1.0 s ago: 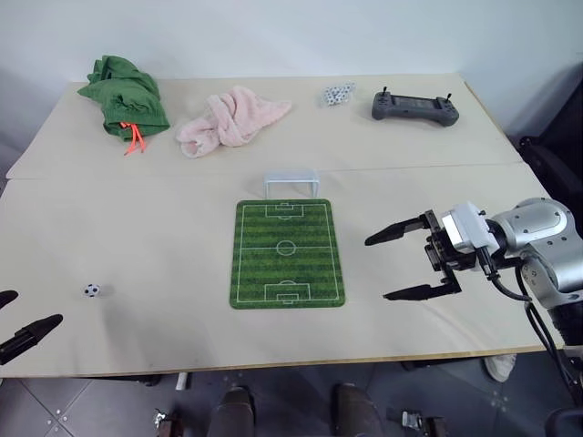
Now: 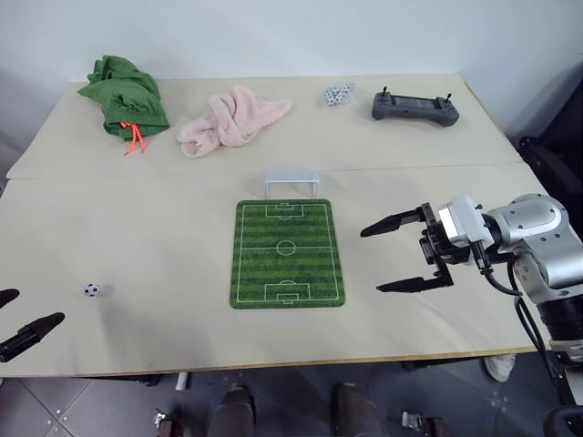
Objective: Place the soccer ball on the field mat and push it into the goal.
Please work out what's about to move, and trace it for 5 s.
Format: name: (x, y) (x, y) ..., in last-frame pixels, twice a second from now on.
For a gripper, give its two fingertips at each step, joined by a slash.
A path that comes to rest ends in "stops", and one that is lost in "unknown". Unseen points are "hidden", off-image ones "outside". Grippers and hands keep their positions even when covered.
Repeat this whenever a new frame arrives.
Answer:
small soccer ball: (92, 290) (92, 290) (92, 290) (93, 289) (96, 288) (88, 289) (108, 285) (181, 236) (236, 258) (268, 274) (279, 283)
left gripper: (19, 291)/(65, 315) (44, 283)/(86, 304) (65, 279)/(104, 297) (74, 279)/(112, 295) (87, 275)/(116, 290) (96, 279)/(108, 286) (116, 275)/(128, 282) (194, 226)/(201, 240) (248, 250)/(251, 266) (281, 268)/(282, 283) (291, 277)/(291, 293)
right gripper: (361, 234)/(376, 288) (361, 232)/(376, 287) (359, 233)/(375, 289) (357, 236)/(372, 291) (355, 233)/(369, 289) (354, 233)/(367, 289) (354, 233)/(367, 289) (354, 235)/(367, 290) (353, 231)/(362, 287) (354, 240)/(362, 294) (356, 250)/(367, 304)

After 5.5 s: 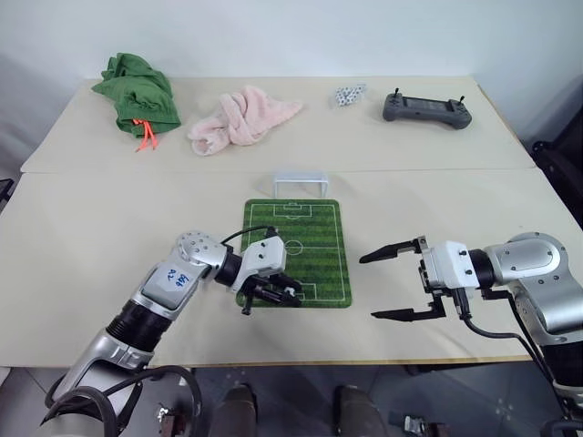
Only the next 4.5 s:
small soccer ball: (289, 292) (292, 292) (294, 291) (294, 291) (294, 291) (294, 291) (294, 291) (294, 291) (295, 274) (299, 186)
left gripper: (302, 287)/(301, 303) (304, 278)/(303, 307) (306, 264)/(308, 300) (311, 242)/(315, 276) (312, 250)/(314, 269) (303, 298)/(302, 305) (305, 323)/(304, 330) (303, 317)/(303, 324) (301, 300)/(302, 307) (300, 238)/(302, 242)

